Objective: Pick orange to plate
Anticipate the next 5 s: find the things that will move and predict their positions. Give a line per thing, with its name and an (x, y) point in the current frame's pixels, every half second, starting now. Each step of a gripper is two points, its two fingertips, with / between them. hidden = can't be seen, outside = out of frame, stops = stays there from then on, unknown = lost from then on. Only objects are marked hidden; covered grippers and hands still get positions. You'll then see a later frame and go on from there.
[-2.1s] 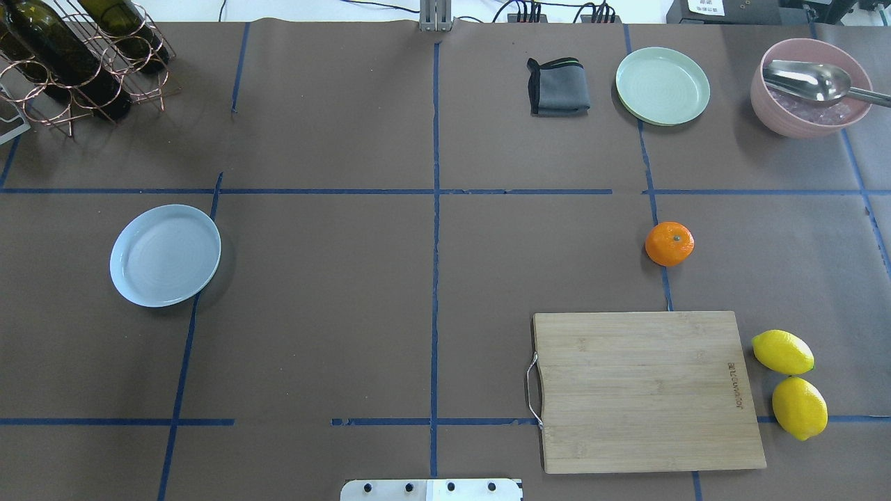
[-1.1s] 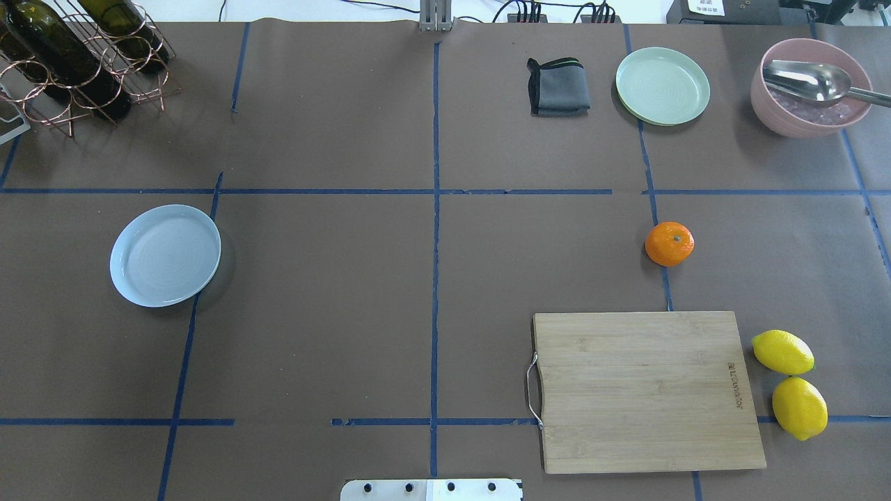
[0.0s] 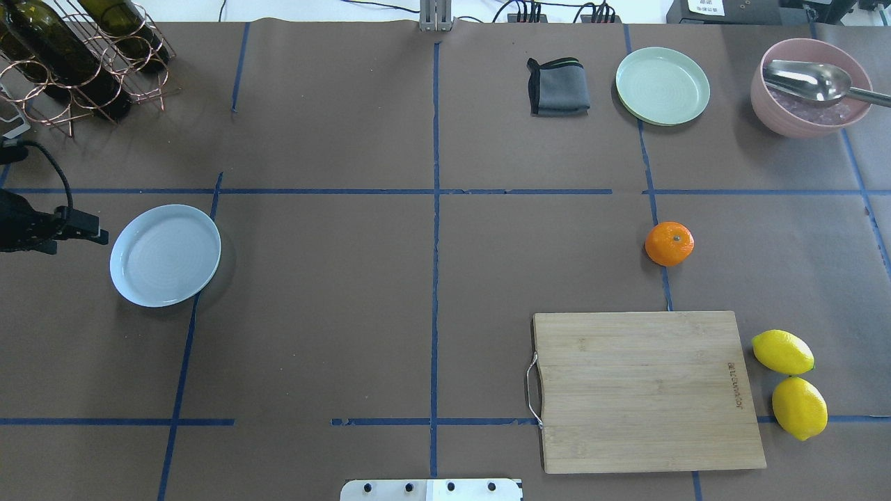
light blue plate: (166, 255) (166, 255) (166, 255) (166, 255) (167, 258) (171, 259) (213, 229) (343, 215) (407, 246) (430, 256) (432, 257)
robot's left gripper: (54, 246)/(102, 238) (81, 263)/(128, 256) (91, 268)/(133, 263) (100, 272)/(133, 268) (112, 272)/(125, 270) (116, 268)/(118, 268) (136, 221)/(138, 220) (280, 223)/(282, 222) (356, 269)/(357, 268) (376, 270)/(377, 270) (353, 258)/(385, 242)

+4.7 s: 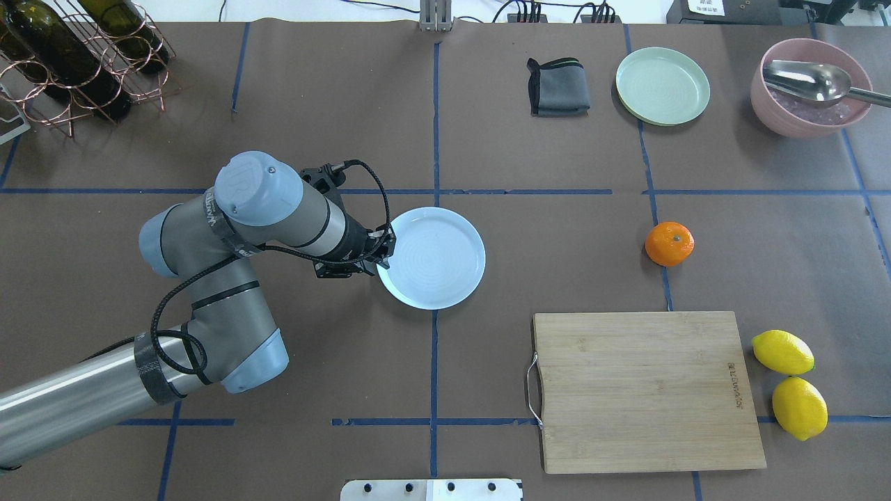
orange: (670, 244) (670, 244) (670, 244) (670, 244) (670, 244) (670, 244) (667, 244) (662, 235) (599, 213) (502, 226) (458, 239)
robot's left gripper: (374, 268)/(381, 265) (332, 256)/(377, 232) (285, 242)/(337, 221) (222, 197)/(278, 177) (196, 188)/(254, 171) (194, 189)/(251, 172) (192, 190)/(250, 173) (189, 192)/(247, 175) (178, 194)/(236, 177) (105, 178)/(167, 172) (30, 166)/(94, 169)
robot's right gripper: outside (869, 152)/outside (774, 161)/(826, 164) (673, 203)/(725, 205) (649, 231)/(699, 231) (648, 241)/(698, 240) (645, 243)/(687, 243) (640, 236)/(680, 234) (578, 208)/(620, 208) (481, 221)/(524, 225) (422, 238)/(464, 242)

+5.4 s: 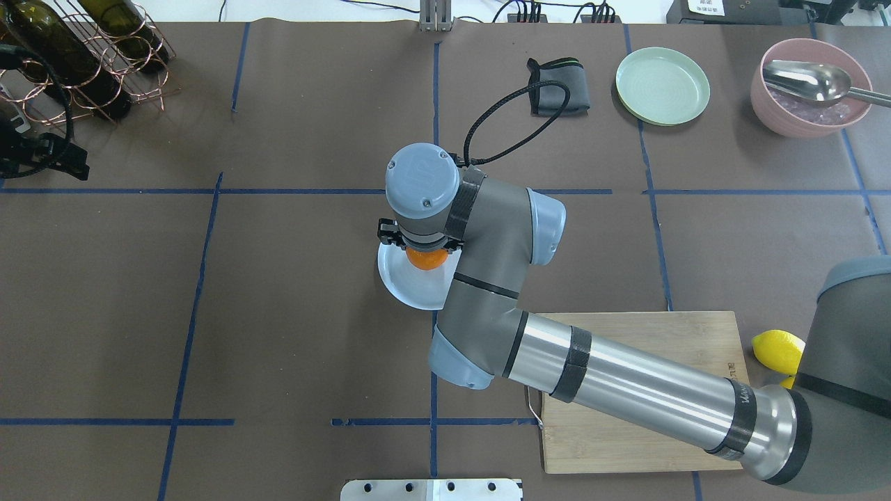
robot's left gripper: (16, 168)/(81, 173) outside/(47, 172) outside outside outside stops
robot's right gripper: (408, 244)/(449, 247) (395, 232)/(446, 236) (464, 193)/(521, 191) (620, 151)/(680, 143) (777, 152)/(832, 140) outside outside outside stops

